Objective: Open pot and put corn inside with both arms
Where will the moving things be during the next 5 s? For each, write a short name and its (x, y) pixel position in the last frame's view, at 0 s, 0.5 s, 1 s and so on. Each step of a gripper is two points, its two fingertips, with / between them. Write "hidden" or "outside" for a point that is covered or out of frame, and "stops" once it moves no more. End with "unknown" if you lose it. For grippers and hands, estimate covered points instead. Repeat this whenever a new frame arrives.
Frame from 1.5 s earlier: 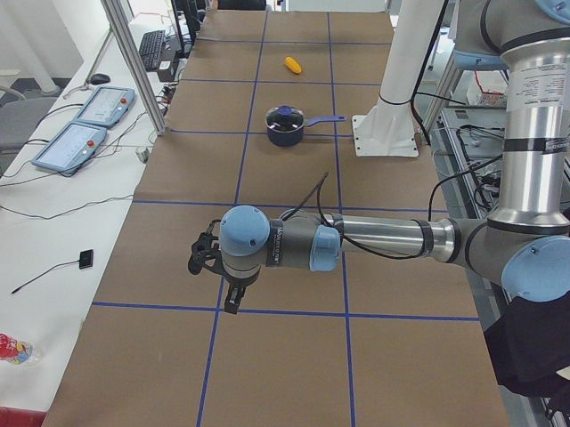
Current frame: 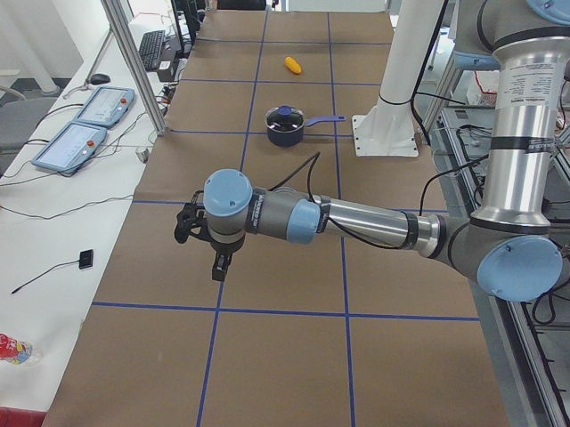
robot's left gripper: (222, 273)/(232, 241) (226, 213)/(230, 185) (235, 166)/(236, 142) (243, 136)/(242, 115) (255, 117)/(253, 100) (269, 109)/(266, 92) (282, 110)/(279, 94) (285, 116)/(282, 102) (286, 120)/(283, 105) (286, 120)/(283, 108) (286, 115)/(284, 105)
robot's right gripper: (273, 10)/(276, 7) (268, 15)/(273, 11) (267, 24)/(273, 20) (269, 33)/(275, 29) (275, 39)/(282, 34) (282, 43)/(290, 39) (286, 50)/(294, 45) stops

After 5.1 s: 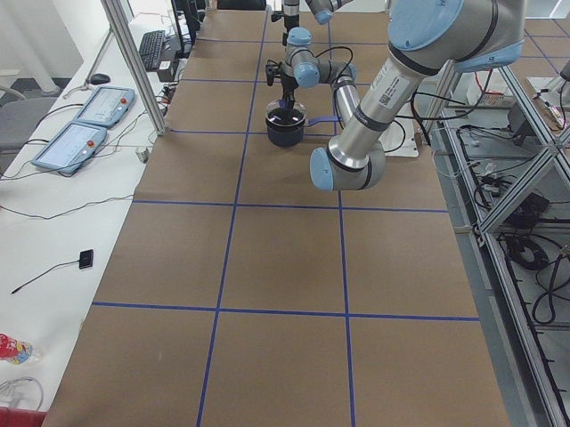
glass lid with blue knob: (286, 111) (283, 125) (279, 141) (278, 166) (274, 185) (270, 202) (267, 214) (267, 220) (268, 225) (266, 230) (263, 235)
yellow corn cob: hidden hidden hidden (293, 65) (293, 65) (293, 66) (292, 66) (290, 66) (287, 65) (279, 60) (271, 55)
robot's left gripper: (286, 112)/(284, 102) (282, 116)/(282, 105) (278, 140)/(281, 128) (277, 165)/(281, 152) (269, 185)/(274, 172) (263, 201)/(269, 188) (263, 215)/(270, 202) (265, 220)/(271, 206) (265, 226)/(271, 212) (264, 232)/(270, 219) (260, 237)/(266, 223)
robot's right gripper: (288, 54)/(295, 49) (285, 61)/(293, 55) (284, 65)/(292, 58) (285, 65)/(293, 58) (286, 66)/(294, 59) (286, 68)/(294, 61) (287, 69)/(293, 63) (287, 69)/(291, 66) (285, 67)/(288, 65) (274, 60)/(279, 57) (265, 55)/(270, 52)

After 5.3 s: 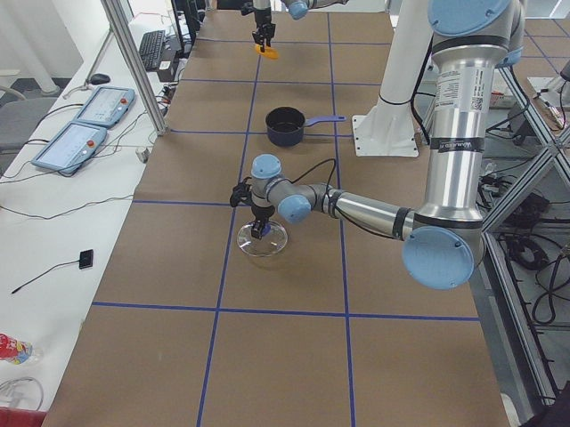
yellow corn cob: (266, 52) (267, 53) (269, 57) (277, 71) (286, 84) (291, 96) (288, 106) (286, 115) (285, 122) stops
robot's left gripper: (258, 238)/(265, 225) (257, 239)/(264, 225) (255, 241)/(262, 226) (246, 234)/(254, 212) (234, 239)/(243, 213) (225, 250)/(237, 222) (225, 250)/(238, 222) (225, 250)/(238, 222) (225, 251)/(238, 223) (224, 253)/(238, 226) (224, 267)/(239, 238)
robot's right gripper: (263, 54)/(268, 51) (262, 54)/(268, 51) (264, 58)/(270, 55) (270, 67)/(276, 65) (283, 87)/(289, 84) (289, 99)/(295, 95) (284, 109)/(289, 105) (281, 116)/(286, 112) (279, 118)/(286, 112) (266, 95)/(273, 86) (243, 51)/(247, 43)

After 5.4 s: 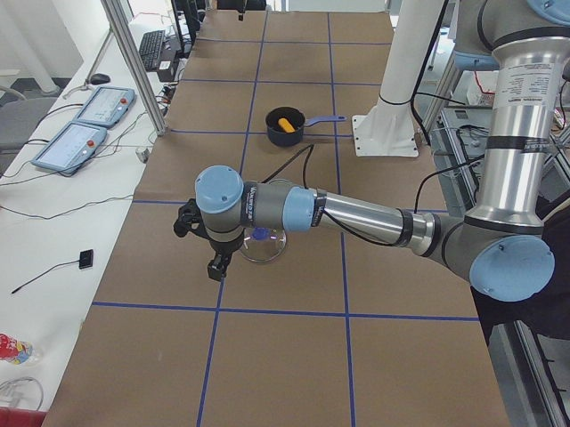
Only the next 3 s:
robot's left gripper: (222, 274)/(237, 244) (221, 279)/(235, 248) (221, 297)/(234, 263) (237, 316)/(248, 280) (245, 322)/(255, 286) (245, 322)/(255, 286) (241, 319)/(252, 283)
robot's right gripper: (241, 22)/(243, 15) (256, 3)/outside (268, 2)/outside stops

